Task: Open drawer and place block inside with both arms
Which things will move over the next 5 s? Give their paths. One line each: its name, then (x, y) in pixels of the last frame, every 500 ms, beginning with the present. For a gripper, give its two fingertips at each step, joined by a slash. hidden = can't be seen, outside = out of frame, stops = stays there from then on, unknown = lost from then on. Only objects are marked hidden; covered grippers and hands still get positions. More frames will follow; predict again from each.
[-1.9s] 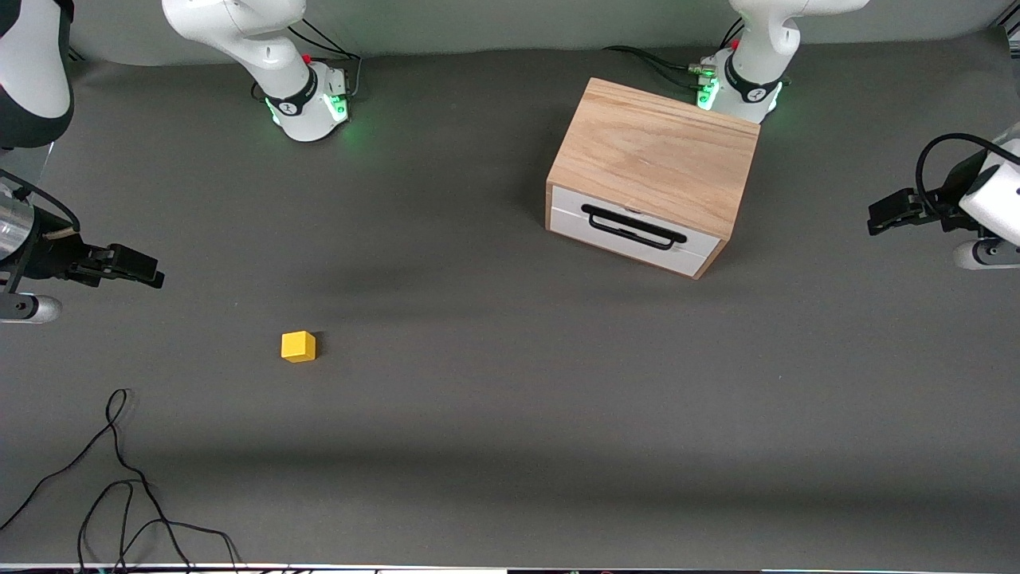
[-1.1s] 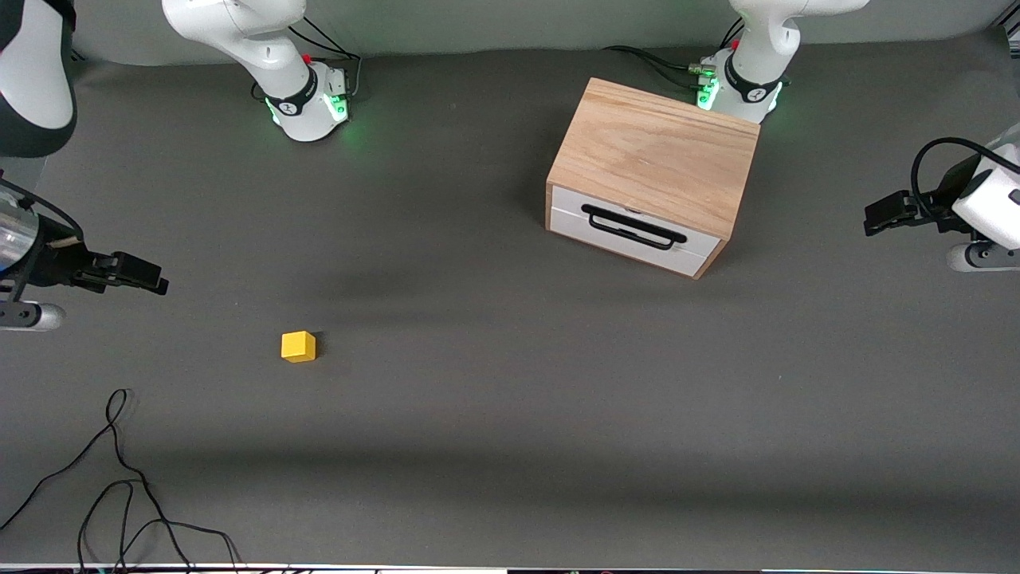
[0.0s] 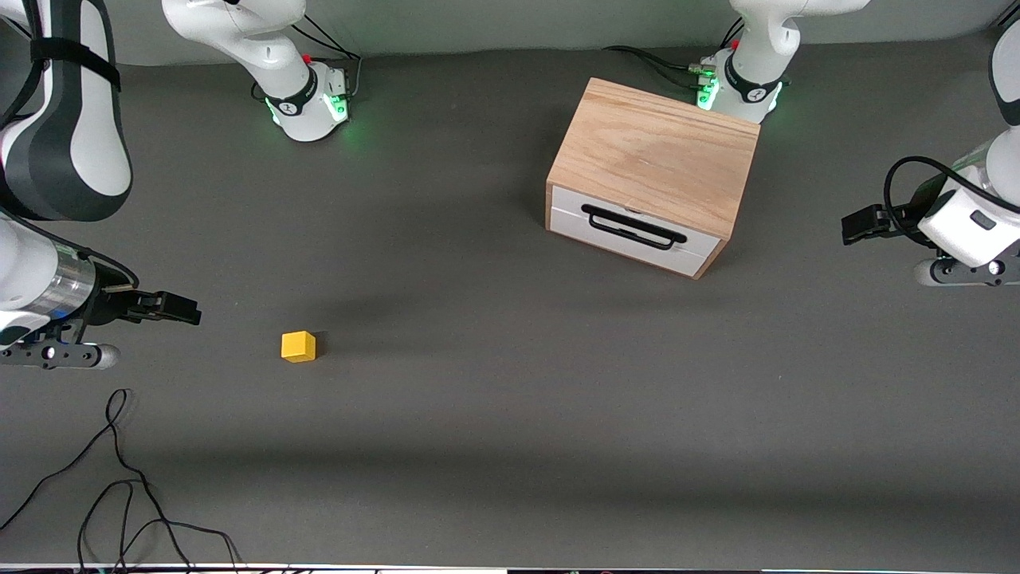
white-fronted drawer with black handle: (634, 226) (634, 226) (634, 226) (634, 226) (634, 226) (634, 226) (634, 226) (633, 229) (630, 236) (626, 246) (622, 254)
robot's left gripper: (848, 238)/(914, 236) (759, 242)/(815, 215) (636, 230)/(667, 184) (603, 242)/(627, 196) (610, 257)/(631, 216) (609, 262)/(630, 222) (608, 268)/(628, 228) (611, 277)/(630, 237) (604, 289)/(624, 249) (594, 316)/(613, 275) (587, 340)/(606, 298)
robot's right gripper: (143, 317)/(196, 319) (147, 319)/(201, 320) (150, 321)/(204, 322) (155, 322)/(209, 322) (155, 322)/(209, 322) (155, 322)/(209, 322) (155, 322)/(209, 322) (155, 322)/(209, 322) (155, 322)/(209, 322) (157, 324)/(211, 324) (194, 337)/(242, 338)

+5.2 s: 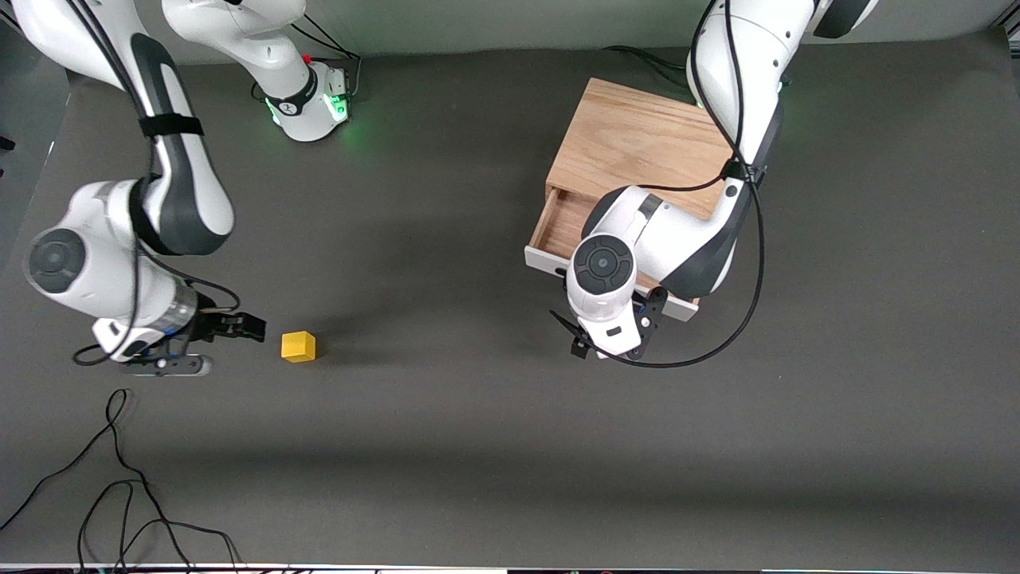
yellow block: (298, 346) (298, 346) (298, 346) (298, 346) (297, 346) (295, 338) (396, 291) (552, 247) (587, 250) stops
robot's left gripper: (584, 344)/(603, 302) (574, 361)/(593, 319) (641, 398)/(655, 347) (773, 329)/(811, 281) (838, 260)/(898, 233) (855, 225)/(923, 220) (857, 226)/(924, 223) (864, 232)/(932, 230) stops
robot's right gripper: (214, 337)/(261, 337) (246, 342)/(289, 341) (263, 346)/(305, 342) (275, 348)/(315, 345) (286, 349)/(309, 347) (285, 337)/(312, 338) (370, 264)/(402, 270) (535, 241)/(565, 248) (574, 245)/(600, 255) (580, 240)/(603, 251) (573, 236)/(613, 252)

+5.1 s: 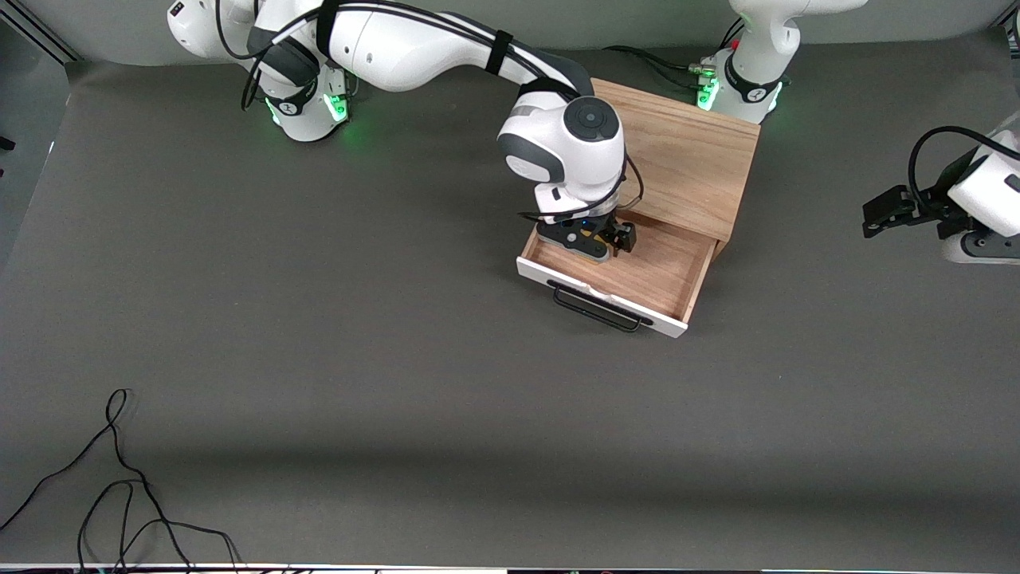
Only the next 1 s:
robot's right gripper: (573, 236)/(615, 252) (541, 247)/(587, 268) (383, 265)/(431, 287)

